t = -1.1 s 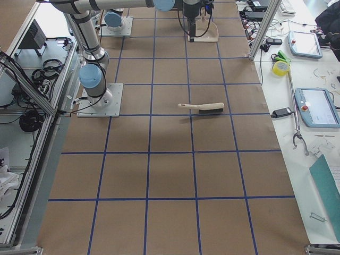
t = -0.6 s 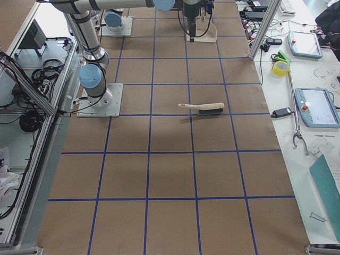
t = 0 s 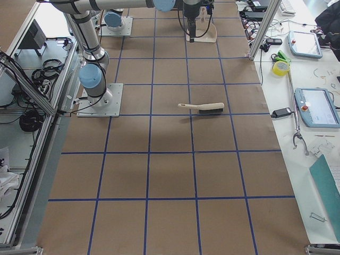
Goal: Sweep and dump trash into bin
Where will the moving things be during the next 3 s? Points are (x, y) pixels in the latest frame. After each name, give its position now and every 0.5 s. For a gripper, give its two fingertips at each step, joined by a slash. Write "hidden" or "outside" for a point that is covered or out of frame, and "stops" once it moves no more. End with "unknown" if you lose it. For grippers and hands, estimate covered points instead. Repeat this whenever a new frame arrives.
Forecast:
robot's left gripper: (199, 15)/(207, 15) (201, 8)/(210, 8) outside/(209, 2) outside/(200, 0) outside outside outside

